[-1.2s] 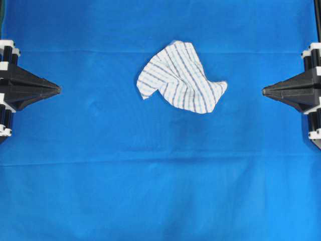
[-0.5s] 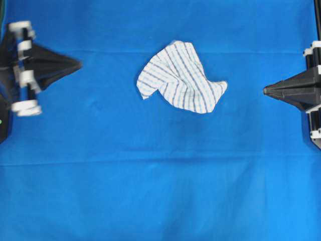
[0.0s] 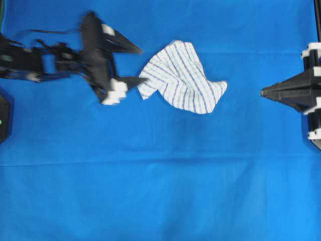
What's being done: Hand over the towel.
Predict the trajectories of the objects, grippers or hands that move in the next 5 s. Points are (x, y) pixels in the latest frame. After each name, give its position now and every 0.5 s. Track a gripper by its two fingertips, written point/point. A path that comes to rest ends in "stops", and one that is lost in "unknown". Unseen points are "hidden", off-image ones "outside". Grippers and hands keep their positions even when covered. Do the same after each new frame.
white towel with blue stripes: (181, 79) (181, 79) (180, 76) (155, 78) (130, 79) (130, 78) (130, 83) (120, 89) (126, 92) (142, 92) (152, 98)
robot's left gripper: (143, 46)/(151, 81) (163, 63)/(171, 93) (160, 71)/(162, 76) (149, 41)/(150, 46) (108, 43)/(109, 49) (109, 49)/(110, 54) (110, 53)/(111, 59) (111, 58)/(112, 63) (113, 59)/(113, 65) (99, 33)/(101, 83) (61, 34)/(62, 85)
robot's right gripper: (259, 106)/(258, 94) (256, 108)/(255, 96) (255, 108)/(254, 97) (255, 109)/(254, 97) (250, 110)/(249, 99) (229, 118)/(226, 89) (148, 113)/(149, 69) (106, 116)/(109, 73) (109, 101)/(110, 88) (133, 102)/(133, 89) (198, 98)/(197, 85)

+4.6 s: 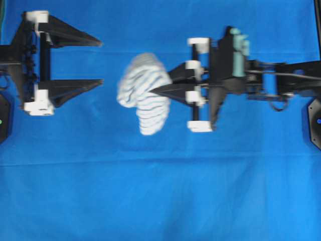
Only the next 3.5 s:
white towel with blue stripes: (145, 92) (154, 100) (162, 108) (169, 115) (170, 115) (167, 113) stops
robot's left gripper: (90, 33)/(92, 84) (61, 36)/(62, 87) (63, 37)/(63, 87) (63, 37)/(64, 87) (63, 37)/(64, 87) (64, 41)/(64, 91) stops
robot's right gripper: (146, 102)/(146, 88) (201, 98)/(201, 84) (172, 112)/(172, 100) (160, 124)/(161, 114) (161, 126)/(161, 116) (164, 132)/(165, 98) (192, 115)/(191, 70) (208, 114)/(206, 68)

